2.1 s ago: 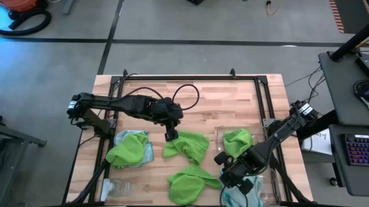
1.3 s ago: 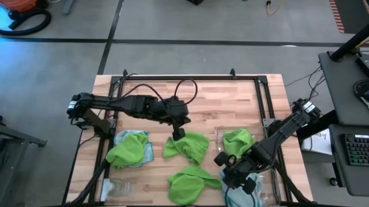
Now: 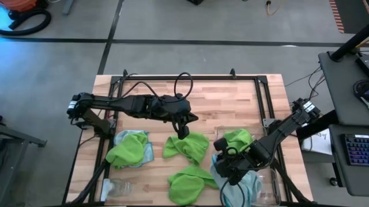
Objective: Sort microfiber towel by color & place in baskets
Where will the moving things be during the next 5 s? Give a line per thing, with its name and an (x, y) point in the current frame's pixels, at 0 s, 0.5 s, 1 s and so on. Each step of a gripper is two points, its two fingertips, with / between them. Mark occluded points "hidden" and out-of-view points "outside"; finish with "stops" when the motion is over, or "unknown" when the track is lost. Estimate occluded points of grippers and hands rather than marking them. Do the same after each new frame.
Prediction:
robot's left gripper: (198, 118)/(198, 118) (198, 118)/(198, 118) (198, 118)/(198, 118) (198, 118)/(198, 118) (198, 118)/(198, 118) (198, 118)/(198, 118) (200, 115)/(200, 115) (192, 124)/(192, 124) (181, 121)/(181, 121) (170, 118)/(170, 118) (166, 119)/(166, 119)
robot's right gripper: (213, 162)/(213, 162) (213, 162)/(213, 162) (212, 160)/(212, 160) (215, 168)/(213, 164) (219, 164)/(218, 161) (215, 157)/(214, 154) (214, 155)/(214, 152) (208, 146)/(208, 143) (197, 151)/(197, 149) (189, 153)/(189, 150) (191, 146)/(190, 143)

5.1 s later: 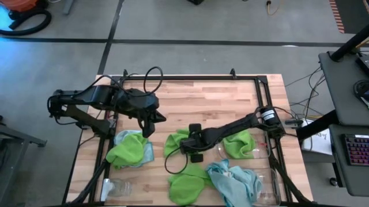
green towel: (187, 145) (187, 145) (187, 145) (186, 143) (186, 141) (197, 142) (216, 140) (223, 139) (227, 139) (230, 142) (229, 142)
robot's right gripper: (191, 144)/(190, 141) (194, 146)/(194, 143) (195, 144)/(195, 144) (193, 142)/(193, 142) (193, 137)/(193, 137) (200, 136)/(200, 136) (219, 131)/(219, 131) (235, 133)/(235, 133) (244, 138)/(244, 138) (248, 141)/(248, 141) (248, 144)/(248, 144)

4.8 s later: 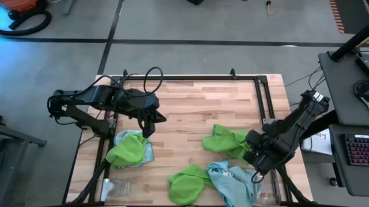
robot's left gripper: (166, 120)/(166, 120) (167, 120)/(167, 120) (167, 120)/(167, 120) (167, 120)/(167, 120) (167, 120)/(167, 120) (166, 120)/(166, 120) (166, 120)/(166, 120) (166, 120)/(166, 120) (166, 120)/(166, 120) (164, 122)/(164, 122) (153, 118)/(153, 118)
robot's right gripper: (250, 141)/(250, 141) (247, 144)/(247, 144) (248, 144)/(248, 144) (239, 141)/(240, 140) (231, 142)/(232, 141) (229, 146)/(229, 144) (222, 134)/(223, 133) (204, 142)/(205, 140) (196, 142)/(196, 140) (200, 143)/(201, 141) (194, 161)/(194, 159)

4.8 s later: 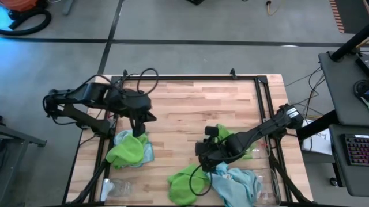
green towel: (190, 184) (190, 184) (190, 184) (190, 184) (190, 184) (190, 184) (189, 185) (189, 184) (189, 183) (186, 175) (189, 156)
robot's right gripper: (201, 147)/(201, 146) (191, 176)/(191, 175) (194, 178)/(194, 176) (193, 176)/(193, 175) (194, 179)/(193, 175) (191, 182)/(191, 178) (191, 185)/(190, 180) (192, 185)/(191, 180) (192, 183)/(192, 183) (188, 174)/(188, 174) (189, 154)/(189, 154)

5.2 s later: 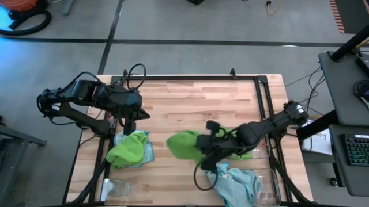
green towel: (193, 147) (211, 145) (226, 144) (228, 143) (230, 143) (232, 143) (233, 143) stops
robot's left gripper: (150, 117)/(150, 117) (149, 117)/(149, 117) (149, 117)/(149, 117) (149, 117)/(149, 117) (149, 117)/(149, 117) (149, 117)/(149, 117) (149, 117)/(149, 117) (149, 117)/(149, 117) (148, 117)/(148, 117) (145, 115)/(145, 115) (133, 130)/(133, 130)
robot's right gripper: (196, 146)/(196, 146) (224, 134)/(224, 134) (231, 145)/(231, 145) (240, 147)/(240, 147) (252, 142)/(252, 141) (249, 142)/(250, 141) (245, 144)/(246, 141) (212, 144)/(212, 141) (184, 142)/(183, 139) (167, 147)/(167, 144) (185, 146)/(184, 143)

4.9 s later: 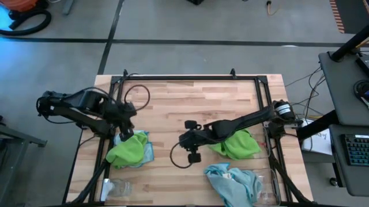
green towel: (128, 150) (128, 150) (128, 150) (128, 150) (128, 150) (127, 151) (127, 152) (128, 153) (128, 154) (145, 154) (166, 146)
light blue towel: (134, 149) (134, 149) (134, 149) (134, 149) (134, 149) (134, 149) (135, 149) (135, 150) (135, 151) (138, 154) (138, 155)
robot's left gripper: (134, 126)/(134, 126) (134, 147)/(134, 147) (136, 151)/(136, 151) (138, 154)/(138, 154) (137, 157)/(137, 158) (137, 155)/(138, 158) (134, 152)/(136, 158) (134, 152)/(135, 158) (138, 157)/(139, 158) (150, 154)/(150, 154) (167, 142)/(167, 142)
robot's right gripper: (181, 145)/(181, 142) (189, 154)/(188, 151) (191, 158)/(191, 155) (193, 158)/(193, 155) (195, 159)/(195, 156) (196, 160)/(195, 157) (195, 160)/(195, 157) (196, 160)/(195, 157) (195, 160)/(195, 157) (193, 157)/(193, 154) (183, 151)/(184, 148)

